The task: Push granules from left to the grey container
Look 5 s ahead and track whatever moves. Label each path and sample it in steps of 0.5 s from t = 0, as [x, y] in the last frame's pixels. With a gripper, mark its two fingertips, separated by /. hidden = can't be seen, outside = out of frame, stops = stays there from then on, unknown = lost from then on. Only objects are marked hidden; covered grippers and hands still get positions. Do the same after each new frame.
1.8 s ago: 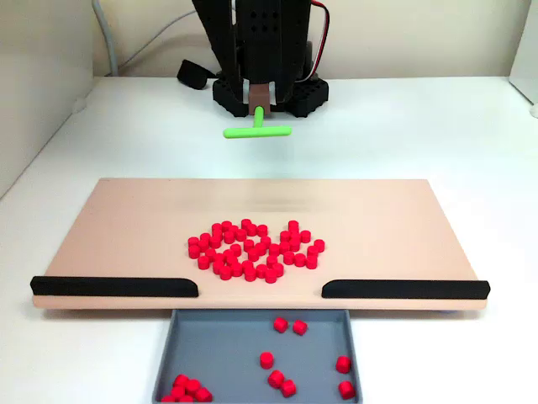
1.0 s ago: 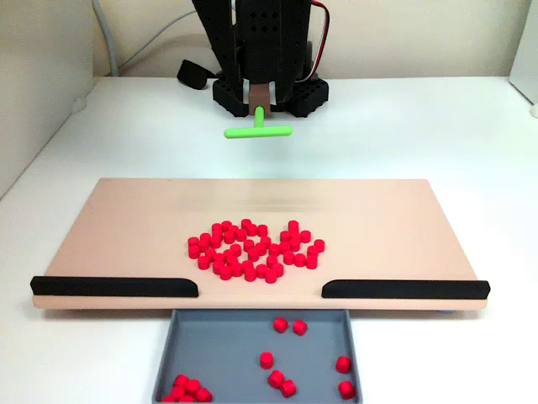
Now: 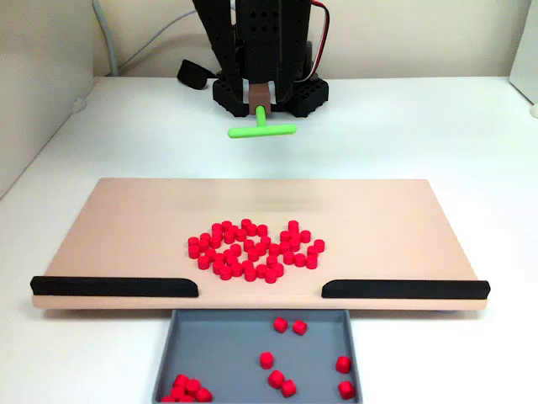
green T-shaped pusher with brown grip: [261, 114] [261, 112] [276, 123] [296, 137] [331, 156] [377, 182] [385, 214] [382, 233] [373, 238] [362, 241] [351, 244]
black robot gripper: [245, 102]/[274, 103] [246, 100]/[275, 101] [274, 108]/[300, 114] [308, 118]/[331, 131] [355, 134]/[374, 153] [409, 162]/[424, 185] [421, 196]/[432, 222] [417, 215]/[427, 243] [408, 220]/[418, 248] [397, 223]/[408, 251] [386, 224]/[397, 253]

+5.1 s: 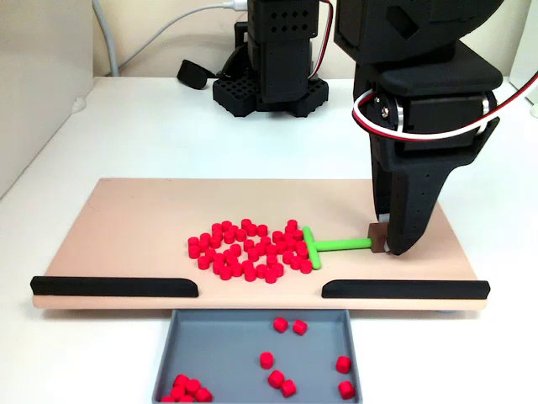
green T-shaped pusher with brown grip: [349, 244] [343, 246] [337, 248] [332, 250] [329, 252] [323, 254] [317, 256] [327, 239] [376, 152] [376, 100] [303, 99]
black robot gripper: [384, 225]/[394, 253] [378, 226]/[389, 255] [373, 226]/[384, 255] [367, 227]/[380, 256] [364, 228]/[378, 257] [358, 229]/[372, 258] [351, 230]/[367, 259] [358, 213]/[375, 240] [389, 131]/[416, 146] [376, 83]/[408, 90] [295, 88]/[326, 91]

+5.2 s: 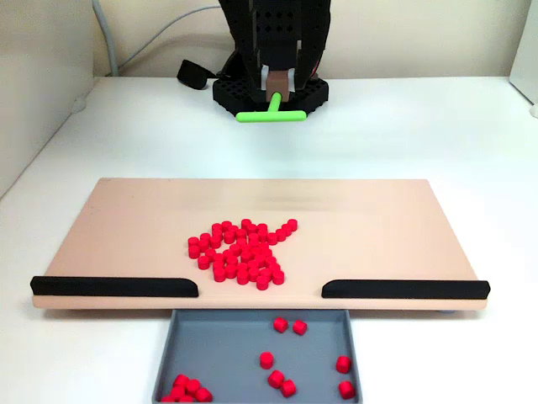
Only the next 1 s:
green T-shaped pusher with brown grip: [274, 99] [262, 98] [250, 96]
black robot gripper: [263, 89]/[293, 91] [252, 88]/[282, 90] [240, 87]/[271, 88]

